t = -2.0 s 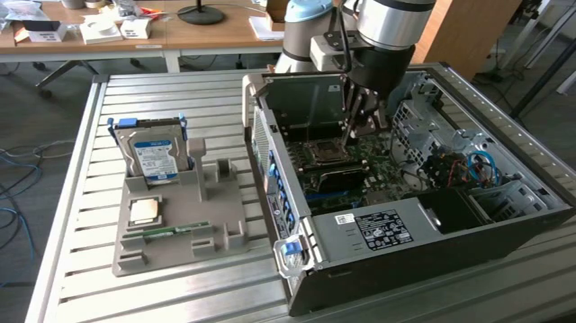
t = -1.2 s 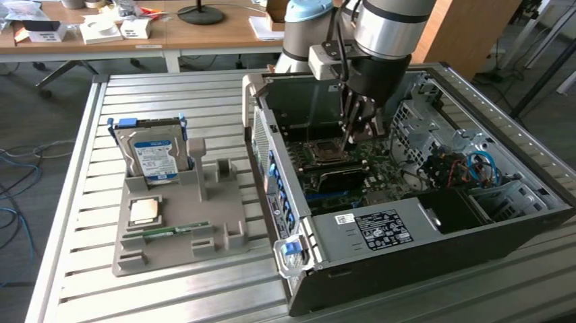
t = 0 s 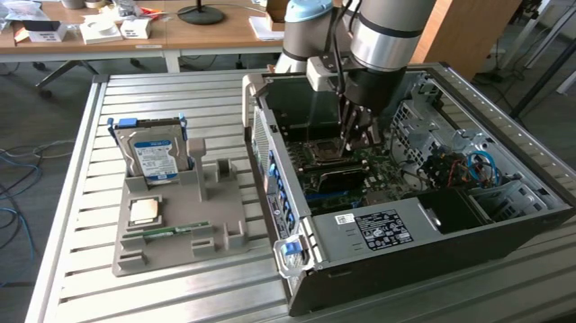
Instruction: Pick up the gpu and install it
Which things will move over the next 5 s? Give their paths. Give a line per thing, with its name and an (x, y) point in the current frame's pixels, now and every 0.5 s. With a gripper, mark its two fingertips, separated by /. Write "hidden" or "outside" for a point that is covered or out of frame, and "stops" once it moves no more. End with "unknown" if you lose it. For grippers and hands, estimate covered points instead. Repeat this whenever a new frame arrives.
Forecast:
gripper: (345, 153)/(345, 153) (344, 156)/(344, 156) (344, 158)/(344, 158) (343, 160)/(343, 160) (343, 161)/(343, 161) (341, 161)/(341, 161) (338, 161)/(338, 161) stops

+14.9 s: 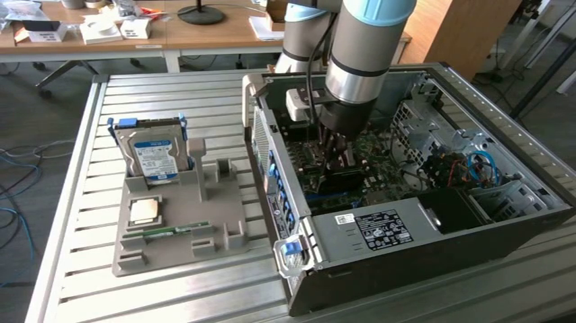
gripper: (327, 170)/(327, 170) (327, 170)/(327, 171) (326, 171)/(326, 171) (326, 171)/(326, 171) (326, 171)/(326, 171) (327, 168)/(327, 169) (328, 164)/(329, 164) (330, 158)/(330, 158) (332, 151)/(332, 151) (333, 147)/(334, 147) (334, 146)/(334, 147)

